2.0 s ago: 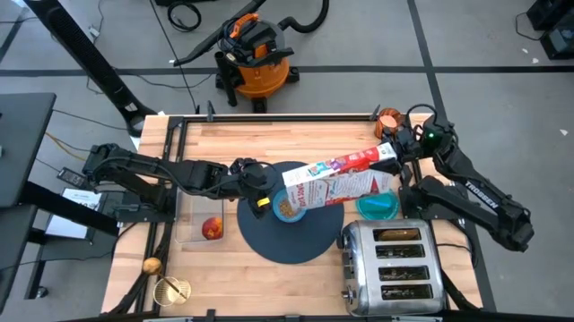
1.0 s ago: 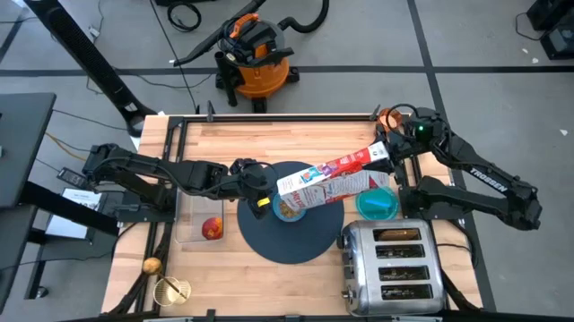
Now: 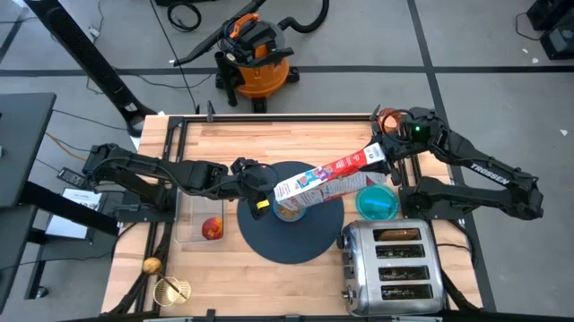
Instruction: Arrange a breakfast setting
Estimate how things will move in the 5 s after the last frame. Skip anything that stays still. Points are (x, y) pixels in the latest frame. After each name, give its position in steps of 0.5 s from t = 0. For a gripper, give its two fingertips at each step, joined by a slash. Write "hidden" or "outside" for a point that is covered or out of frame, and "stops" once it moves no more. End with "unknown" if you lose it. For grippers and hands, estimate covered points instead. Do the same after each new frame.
red and white cereal box: (330, 179) (332, 179) (333, 179) (332, 179) (332, 180) (333, 180) (335, 179) (339, 178) (342, 176) (345, 173) (352, 163)
robot's left gripper: (267, 182)/(272, 191) (274, 182)/(278, 190) (275, 182)/(279, 191) (269, 183)/(274, 192) (269, 183)/(274, 192) (269, 183)/(274, 192) (270, 183)/(274, 192) (270, 181)/(274, 190) (270, 178)/(274, 186) (266, 163)/(269, 171) (251, 138)/(252, 147)
robot's right gripper: (358, 170)/(353, 158) (362, 172)/(358, 160) (362, 172)/(357, 159) (361, 172)/(357, 159) (361, 173)/(357, 161) (361, 173)/(357, 160) (362, 172)/(359, 160) (368, 172)/(364, 159) (372, 171)/(368, 158) (378, 166)/(374, 154) (387, 158)/(383, 145)

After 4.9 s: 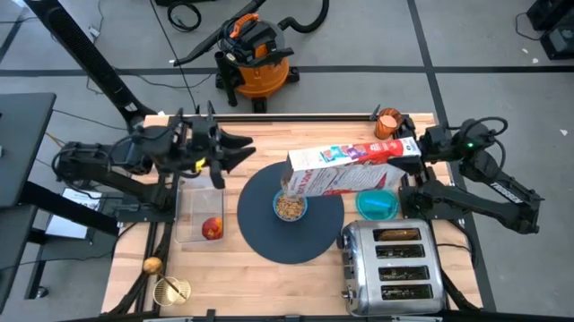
red and white cereal box: (350, 168) (359, 144) (417, 95) (397, 74) (336, 79) (312, 79) (294, 77) (271, 76) (227, 80) (217, 107) (208, 114)
robot's left gripper: (253, 139)/(255, 148) (251, 145)/(252, 154) (264, 138)/(267, 149) (295, 131)/(301, 154) (300, 118)/(308, 139) (300, 99)/(305, 115) (300, 102)/(302, 108) (260, 93)/(263, 100) (219, 99)/(224, 104) (207, 128)/(213, 130) (203, 130)/(211, 133)
robot's right gripper: (386, 159)/(381, 146) (405, 144)/(400, 129) (458, 118)/(451, 102) (462, 96)/(450, 81) (389, 96)/(379, 85) (362, 93)/(356, 84) (355, 95)/(348, 83) (341, 120)/(334, 104) (343, 129)/(339, 113) (342, 124)/(339, 110) (339, 125)/(337, 114)

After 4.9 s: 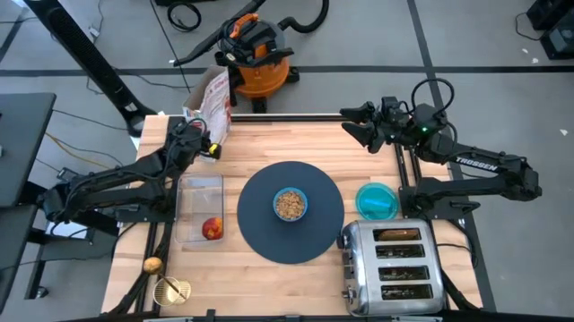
robot's left gripper: (203, 131)/(210, 133) (195, 137)/(208, 142) (189, 144)/(202, 150) (178, 157)/(191, 163) (196, 192)/(208, 194) (200, 240)/(212, 247) (199, 229)/(212, 231) (207, 235)/(216, 237) (205, 235)/(214, 237) (206, 222)/(217, 226) (197, 222)/(215, 229)
robot's right gripper: (340, 123)/(338, 111) (339, 128)/(337, 115) (339, 129)/(336, 117) (342, 137)/(335, 125) (348, 142)/(338, 129) (349, 146)/(340, 132) (346, 145)/(339, 130) (346, 143)/(339, 129) (345, 143)/(339, 129) (345, 143)/(339, 130) (343, 146)/(338, 134)

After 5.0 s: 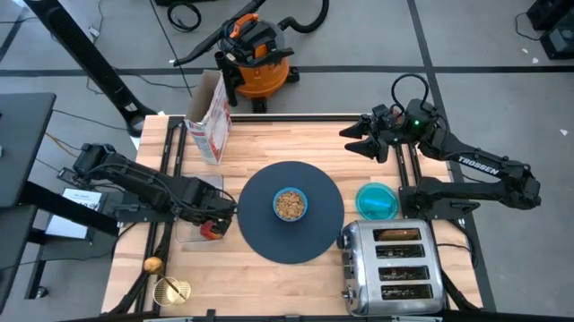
red apple: (211, 228) (205, 226) (206, 213) hidden hidden hidden hidden hidden (239, 185) (252, 189) (257, 184)
robot's left gripper: (197, 222)/(215, 229) (196, 221)/(215, 227) (198, 207)/(218, 212) (187, 222)/(203, 229) (191, 217)/(201, 223) (198, 219)/(203, 222) (200, 220)/(201, 220) (202, 210)/(203, 210) (223, 193)/(224, 193) (245, 195)/(246, 195) (250, 190)/(251, 190)

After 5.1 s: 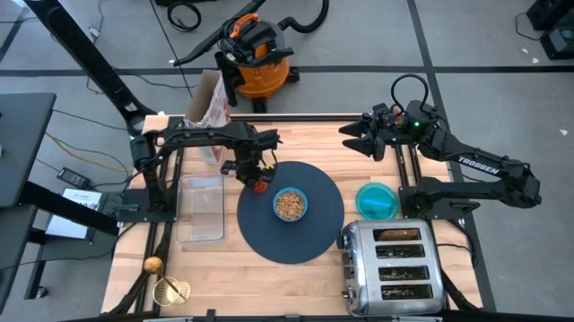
robot's left gripper: (251, 189)/(253, 189) (252, 191)/(253, 191) (252, 191)/(253, 191) (253, 189)/(255, 189) (253, 187)/(259, 189) (249, 189)/(254, 192) (267, 197)/(268, 204) (258, 198)/(260, 206) (267, 188)/(269, 195) (270, 177)/(272, 184) (260, 169)/(261, 177)
robot's right gripper: (341, 142)/(337, 131) (341, 143)/(337, 132) (341, 143)/(337, 132) (341, 143)/(337, 132) (341, 143)/(337, 132) (359, 128)/(372, 115) (370, 128)/(385, 119) (379, 131)/(386, 122) (379, 126)/(387, 119) stops

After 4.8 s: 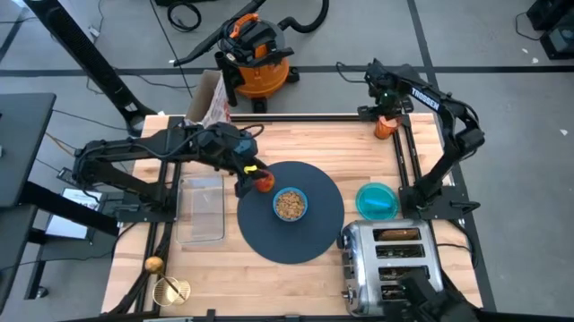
robot's left gripper: (267, 169)/(268, 177) (257, 161)/(258, 169) (267, 130)/(269, 138) (271, 128)/(272, 135) (270, 127)/(271, 134) (275, 139)/(275, 147) stops
robot's right gripper: (373, 124)/(384, 122) (377, 129)/(385, 123) (372, 125)/(382, 121) (376, 127)/(385, 121) (385, 142)/(395, 136) (380, 137)/(390, 126) (381, 134)/(391, 124) (380, 135)/(390, 125) (377, 135)/(387, 126) (379, 136)/(389, 127) (380, 139)/(389, 131)

